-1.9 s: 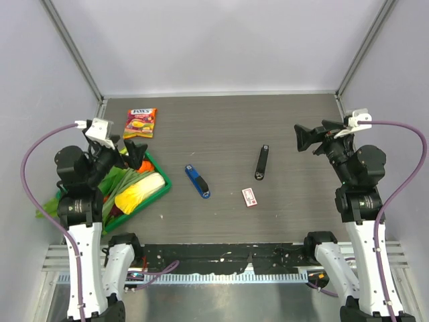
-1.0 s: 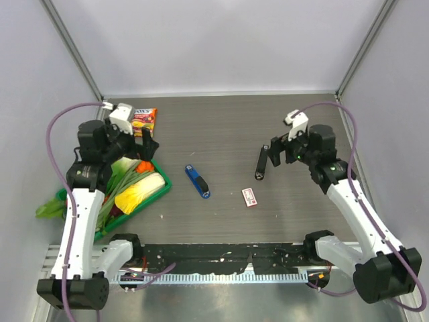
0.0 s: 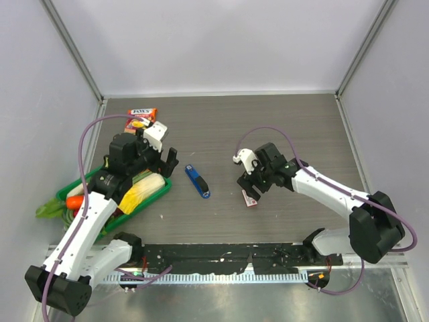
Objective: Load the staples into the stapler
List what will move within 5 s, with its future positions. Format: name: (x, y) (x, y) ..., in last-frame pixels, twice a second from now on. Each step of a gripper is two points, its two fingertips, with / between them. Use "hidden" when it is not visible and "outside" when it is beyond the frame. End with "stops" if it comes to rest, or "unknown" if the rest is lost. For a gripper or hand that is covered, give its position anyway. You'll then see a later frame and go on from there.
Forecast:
robot's left gripper: (157, 147)/(178, 160) (157, 147)/(178, 161) (157, 148)/(178, 161) (158, 149)/(178, 162) (158, 149)/(178, 162) (158, 149)/(179, 163) (160, 150)/(180, 163) (187, 139)/(203, 148) (218, 151)/(229, 154) (225, 156)/(236, 159) (225, 156)/(236, 159)
robot's right gripper: (248, 195)/(258, 180) (247, 203)/(256, 190) (244, 204)/(253, 192) (242, 206)/(251, 194) (242, 203)/(249, 193) (244, 203)/(251, 192) (246, 203)/(250, 195) (241, 183)/(245, 174) (237, 171)/(241, 161) stops

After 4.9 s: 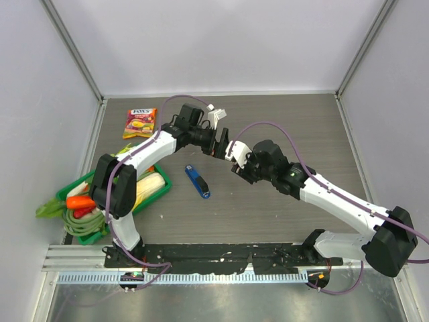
robot's left gripper: (226, 156)/(236, 159) (226, 157)/(237, 161) (229, 159)/(239, 164) (232, 165)/(241, 168) (236, 166)/(242, 167) (237, 168)/(243, 169) (239, 168)/(244, 169) (239, 167)/(244, 166) (240, 166)/(243, 166) (240, 170)/(243, 170) (242, 173)/(245, 172)
robot's right gripper: (239, 172)/(244, 162) (240, 171)/(244, 162) (241, 174)/(246, 165) (243, 178)/(248, 168) (244, 177)/(249, 167) (245, 177)/(249, 168) (245, 176)/(250, 168) (245, 174)/(250, 165) (245, 173)/(250, 165) (245, 178)/(250, 169) (246, 180)/(250, 172)

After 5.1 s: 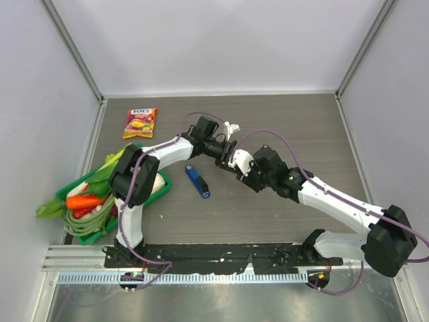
red and white staple box: hidden hidden hidden hidden hidden (237, 167) (234, 163) (233, 162) stops
robot's left gripper: (242, 174)/(245, 174) (244, 178)/(247, 178) (245, 179)/(248, 180) (248, 180)/(248, 180) (245, 177)/(245, 177) (234, 169)/(235, 169) (228, 160)/(228, 160) stops
robot's right gripper: (246, 182)/(251, 173) (247, 185)/(252, 176) (248, 186)/(253, 177) (248, 186)/(253, 178) (244, 180)/(250, 170) (242, 172)/(251, 156) (241, 176)/(249, 158) (241, 173)/(250, 155) (240, 172)/(248, 154) (241, 170)/(246, 158) (243, 169)/(247, 160)

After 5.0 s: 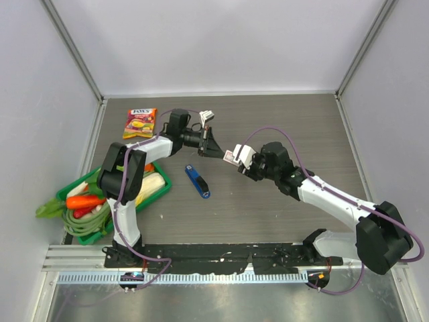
robot's left gripper: (226, 156)/(226, 156) (222, 154)/(222, 154) (221, 155)/(224, 151) (231, 163)/(235, 161) (233, 165)/(235, 165) (232, 165)/(233, 164) (228, 161)/(229, 161) (225, 158)/(226, 158) (224, 156)/(225, 156) stops

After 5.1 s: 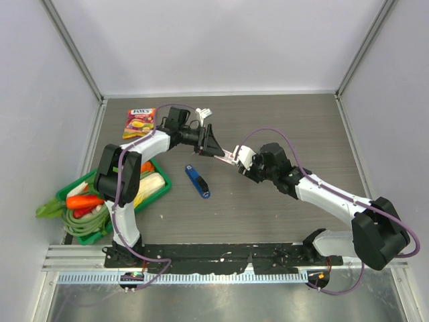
red and white staple box: (227, 157) (225, 154) (221, 146) stops
robot's left gripper: (220, 156)/(225, 154) (213, 152)/(221, 148) (178, 135)/(187, 130) (161, 142)/(171, 138) (161, 145)/(170, 140) (161, 145)/(170, 141) (162, 145)/(170, 140) (166, 148)/(179, 148) (171, 154)/(185, 165) (198, 157)/(197, 179) (208, 172)/(200, 189)
robot's right gripper: (246, 171)/(250, 163) (246, 171)/(250, 163) (244, 159)/(247, 151) (244, 153)/(245, 145) (242, 152)/(242, 141) (243, 147)/(243, 132) (246, 138)/(252, 124) (240, 136)/(250, 127) (239, 163)/(246, 153) (243, 166)/(250, 154) (252, 157)/(261, 146)

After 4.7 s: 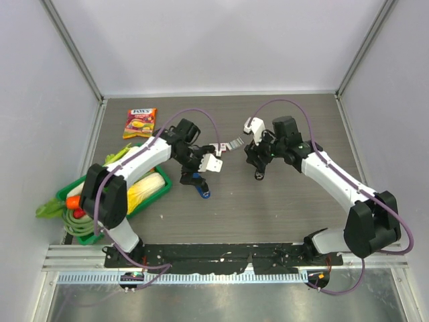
blue stapler: (198, 181) (198, 182) (198, 184) (203, 179) (210, 173) (213, 176) (214, 177) (210, 168) (202, 156) (189, 148) (192, 152)
robot's left gripper: (206, 164)/(199, 186) (205, 179)/(200, 189) (205, 182)/(203, 188) (209, 174)/(207, 181) (214, 165)/(214, 172) (216, 171)/(217, 178) (217, 169)/(217, 175) (207, 154)/(209, 159) (190, 127)/(192, 131) (180, 116)/(183, 120) (188, 124)/(189, 129)
robot's right gripper: (248, 161)/(255, 149) (253, 157)/(261, 145) (253, 157)/(261, 145) (251, 161)/(257, 148) (234, 179)/(237, 163) (223, 181)/(226, 165) (224, 179)/(225, 172) (224, 174)/(225, 169) (223, 173)/(224, 168) (224, 190)/(224, 180) (220, 182)/(220, 170)

